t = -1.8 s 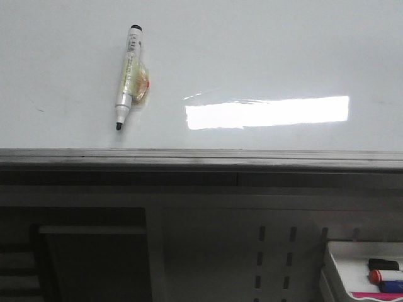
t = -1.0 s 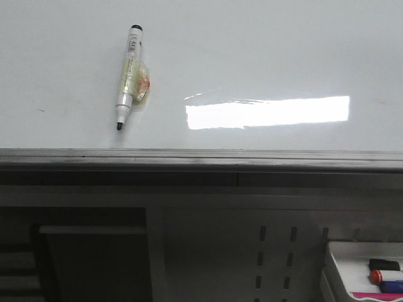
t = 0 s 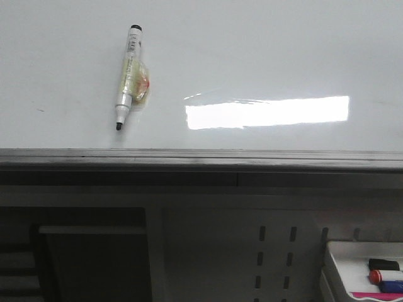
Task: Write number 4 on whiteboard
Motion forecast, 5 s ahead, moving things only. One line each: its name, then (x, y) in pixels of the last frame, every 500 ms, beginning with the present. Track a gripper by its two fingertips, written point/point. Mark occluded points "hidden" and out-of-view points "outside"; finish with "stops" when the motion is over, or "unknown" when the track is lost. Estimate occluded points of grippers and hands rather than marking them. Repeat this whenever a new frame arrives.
white marker with taped red magnet: (130, 77) (130, 77) (130, 77) (130, 77) (130, 77) (130, 77) (121, 58) (119, 49) (135, 72) (138, 73) (157, 59)
left gripper: outside outside outside outside (107, 75)/(76, 86) (139, 103)/(111, 109) (110, 101)/(93, 84) (90, 106)/(82, 66) (101, 130)/(99, 80) (103, 128)/(100, 78) outside
right gripper: outside outside outside outside outside outside outside (256, 35)/(271, 17) (113, 54)/(143, 40) (120, 93)/(137, 67) (144, 83)/(156, 58)

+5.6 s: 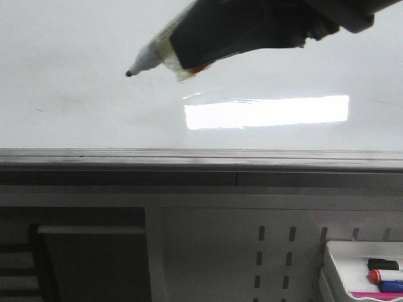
white marker with taped red magnet: (184, 38) (216, 26) (236, 28) (228, 47) (203, 70) (259, 63) (321, 45) (263, 40) (256, 42) (252, 105) (234, 105)
right gripper: (178, 55)/(188, 36) (210, 38)/(218, 22) (231, 37)/(236, 22) (224, 58)/(227, 41) (199, 81)/(200, 63) (255, 74)/(258, 54) (317, 55)/(323, 36) (257, 49)/(264, 32) (251, 51)/(256, 34) (247, 115)/(251, 95) (229, 121)/(235, 97)

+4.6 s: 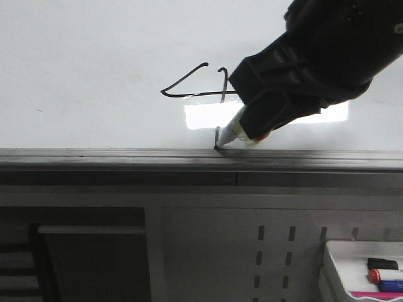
white marker with taped red magnet: (251, 121) (230, 101) (208, 81) (186, 62) (183, 69) (186, 58) (175, 41) (143, 41) (139, 44) (142, 47) (142, 47)
left gripper: outside outside outside (156, 128)/(147, 88) (159, 149)/(151, 107) (164, 134)/(158, 103) (164, 104)/(151, 87) (144, 91)/(130, 91) (147, 91)/(131, 96) (153, 94)/(137, 99) (153, 94)/(137, 99)
right gripper: (246, 131)/(249, 109) (225, 119)/(231, 94) (204, 107)/(212, 78) (184, 94)/(194, 62) (179, 105)/(190, 70) (180, 106)/(191, 70) outside outside outside outside outside

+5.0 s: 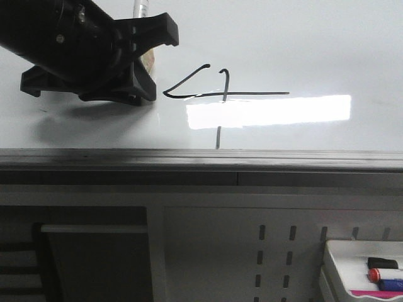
white marker with taped red magnet: (142, 47) (145, 57) (144, 61) stops
left gripper: (153, 94)/(137, 99) (154, 94)/(137, 99) (159, 93)/(137, 100) (171, 88)/(137, 100) (186, 69)/(127, 90) (149, 16)/(79, 44) outside outside outside outside outside

